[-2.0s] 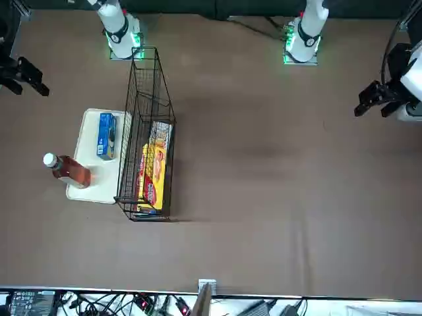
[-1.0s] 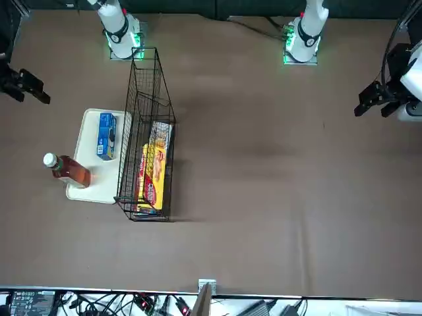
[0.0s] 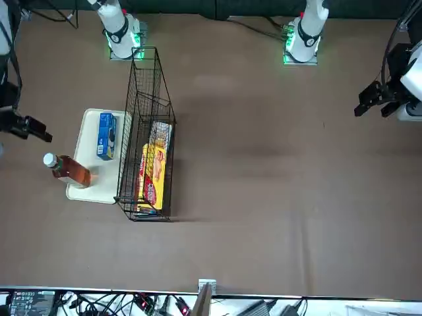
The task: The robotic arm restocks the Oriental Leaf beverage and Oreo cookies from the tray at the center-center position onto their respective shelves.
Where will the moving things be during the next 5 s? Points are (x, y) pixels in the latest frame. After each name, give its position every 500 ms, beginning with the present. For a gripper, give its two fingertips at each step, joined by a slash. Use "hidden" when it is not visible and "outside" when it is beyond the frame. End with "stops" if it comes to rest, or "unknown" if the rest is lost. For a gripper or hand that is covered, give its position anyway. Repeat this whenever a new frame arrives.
left gripper: (51, 140)/(26, 137) (49, 155)/(24, 155) (54, 167)/(31, 169) (60, 165)/(38, 167) (64, 163)/(43, 166) (65, 163)/(47, 165) (66, 164)/(51, 165) (66, 164)/(54, 165) (65, 164)/(54, 166) (64, 164)/(53, 166) (62, 159)/(51, 161)

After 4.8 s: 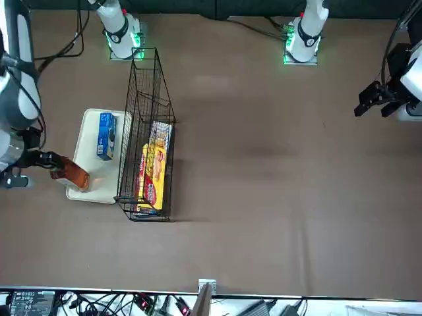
brown tea bottle with white cap: (67, 172) (71, 157) (74, 142) (77, 126) (82, 117) (90, 112) (103, 112) (114, 113) (121, 113) (130, 115) (135, 119)
left gripper: (63, 165)/(53, 167) (60, 148)/(49, 150) (57, 131)/(45, 134) (54, 115)/(41, 117) (57, 104)/(47, 108) (66, 100)/(56, 105) (79, 100)/(69, 107) (93, 102)/(84, 108) (102, 101)/(93, 106) (113, 104)/(104, 109) (118, 107)/(110, 111)

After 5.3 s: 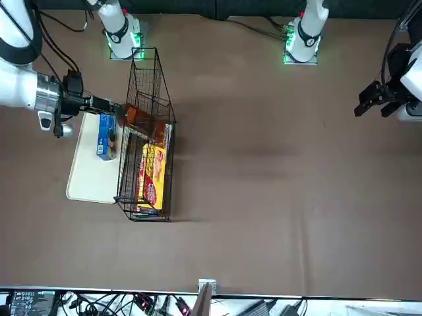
brown tea bottle with white cap: (138, 122) (142, 124) (145, 125) (146, 126) stops
left gripper: (122, 109)/(114, 113) (127, 112)/(119, 116) (130, 113)/(122, 117) (131, 114)/(123, 118) (130, 115)/(122, 119) (129, 117)/(120, 121) (127, 118)/(116, 121) (124, 118)/(111, 120) (120, 118)/(106, 120) (116, 119)/(103, 121) (111, 123)/(98, 126)

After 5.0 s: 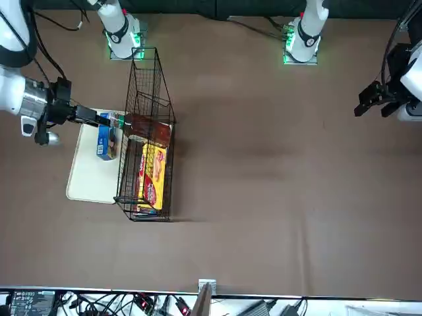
left gripper: (111, 123)/(98, 126) (98, 137)/(85, 137) (95, 141)/(81, 141) (94, 144)/(78, 144) (100, 143)/(84, 143) (105, 140)/(90, 141) (107, 140)/(92, 141) (110, 139)/(95, 140) (112, 139)/(98, 140) (114, 138)/(100, 140) (115, 137)/(102, 138)

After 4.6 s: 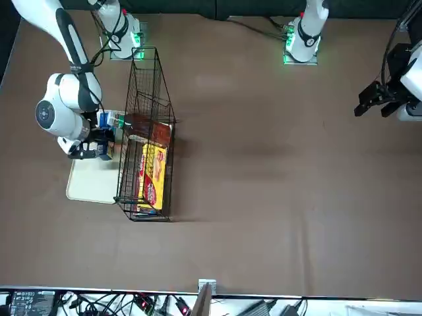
blue Oreo box: (106, 136) (106, 136) (106, 137) (102, 138) (87, 143) (62, 147) (37, 144) (32, 138) (37, 123) (61, 115) (83, 112)
left gripper: (114, 138)/(100, 140) (115, 136)/(102, 138) (114, 137)/(101, 138) (110, 138)/(98, 140) (96, 144)/(83, 144) (72, 148)/(58, 147) (49, 145)/(32, 142) (46, 139)/(28, 134) (51, 124)/(33, 118) (73, 114)/(57, 110) (94, 111)/(79, 108)

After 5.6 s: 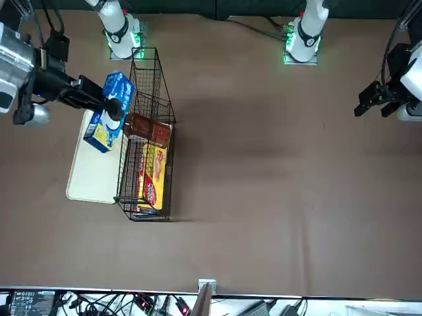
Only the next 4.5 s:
blue Oreo box: (109, 112) (122, 114) (129, 118) (133, 125) (136, 130) stops
left gripper: (119, 111)/(103, 109) (131, 113)/(116, 112) (139, 116)/(122, 115) (140, 116)/(121, 117) (128, 113)/(109, 117) (107, 114)/(84, 116) (86, 113)/(60, 111) (69, 109)/(43, 106) (63, 105)/(36, 103) (60, 101)/(33, 100)

